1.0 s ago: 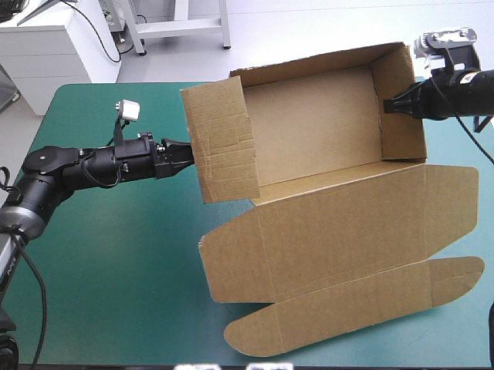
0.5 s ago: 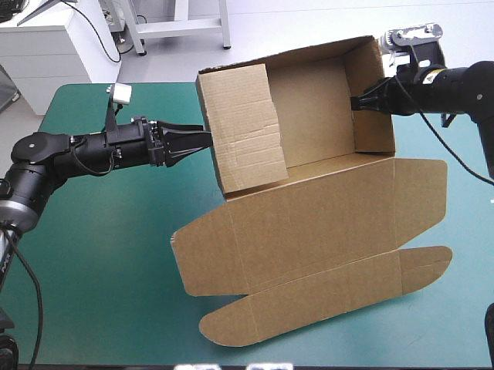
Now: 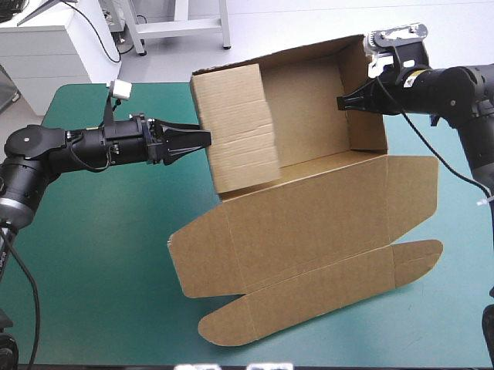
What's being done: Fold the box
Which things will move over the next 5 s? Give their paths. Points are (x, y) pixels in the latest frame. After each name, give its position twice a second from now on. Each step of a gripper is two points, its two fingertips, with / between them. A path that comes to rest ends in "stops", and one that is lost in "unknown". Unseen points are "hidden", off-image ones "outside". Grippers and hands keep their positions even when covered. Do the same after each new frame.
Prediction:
brown cardboard box: (296, 191) (287, 185) (279, 176) (278, 178) (278, 214) (278, 236) (280, 239) stops
left gripper: (211, 136)/(211, 142) (219, 130)/(207, 140) (222, 120)/(209, 129) (225, 116)/(218, 119) (234, 136)/(227, 139) (237, 152)/(226, 155) (232, 160)/(217, 163) (227, 167)/(208, 170) (226, 147)/(207, 150) (199, 123)/(183, 126) (160, 191)/(146, 191)
right gripper: (337, 103)/(344, 106) (330, 101)/(337, 104) (326, 97)/(333, 100) (327, 101)/(334, 103) (320, 125)/(327, 128) (313, 143)/(324, 145) (312, 148)/(328, 148) (311, 153)/(331, 152) (313, 141)/(334, 140) (319, 131)/(338, 129) (319, 134)/(332, 134)

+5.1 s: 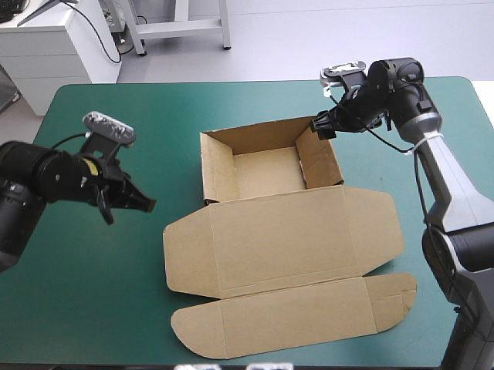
brown cardboard box: (283, 241) (314, 228) (345, 215) (376, 202) (400, 205) (425, 207) (436, 208) stops
left gripper: (154, 205)/(140, 204) (143, 242)/(129, 238) (133, 279)/(119, 273) (123, 315)/(109, 306) (124, 313)/(109, 304) (125, 311)/(110, 302) (129, 309)/(114, 300) (135, 308)/(121, 299) (139, 312)/(125, 303) (142, 319)/(128, 310) (145, 327)/(131, 318)
right gripper: (319, 134)/(330, 135) (342, 128)/(353, 129) (365, 121)/(375, 123) (387, 115)/(397, 117) outside outside (469, 75)/(489, 86) (414, 101)/(431, 106) (378, 183)/(394, 183) (383, 266)/(398, 261) (391, 328)/(406, 320)

